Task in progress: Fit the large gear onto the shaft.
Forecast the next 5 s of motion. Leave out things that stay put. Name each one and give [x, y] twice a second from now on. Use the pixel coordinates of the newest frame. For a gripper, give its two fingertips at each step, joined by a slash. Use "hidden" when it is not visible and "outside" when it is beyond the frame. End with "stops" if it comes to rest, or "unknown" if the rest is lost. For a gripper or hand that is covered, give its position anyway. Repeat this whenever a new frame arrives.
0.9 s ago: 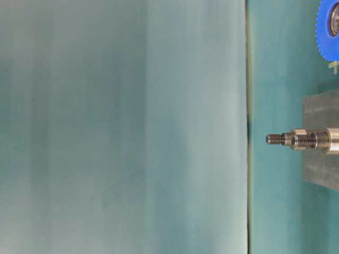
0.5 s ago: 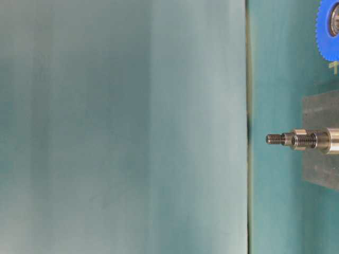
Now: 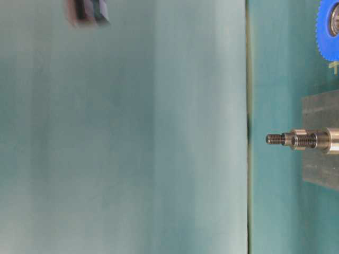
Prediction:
large blue gear: [338, 22] [338, 22] [338, 22] [316, 48] [277, 92] [262, 126] [267, 138] [270, 139] [275, 139] [281, 140] [283, 140]
black robot gripper: outside [318, 13]/[315, 11] [333, 18]/[330, 15] [314, 46]/[312, 43] [271, 91]/[269, 88] [255, 125]/[253, 122] [260, 138]/[258, 134] [263, 139]/[260, 136] [254, 131]/[251, 126] [238, 119]/[233, 109] [221, 89]/[218, 85]

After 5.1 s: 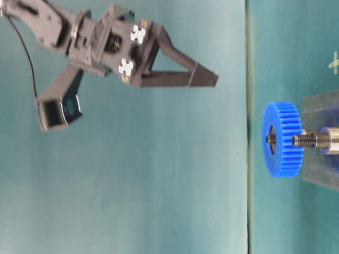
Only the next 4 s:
black robot gripper: [217, 81]/[215, 79] [222, 75]/[220, 74] [224, 75]/[231, 73] [237, 73]/[248, 70] [241, 73]/[254, 70] [241, 73]/[254, 70] [239, 75]/[252, 72] stops

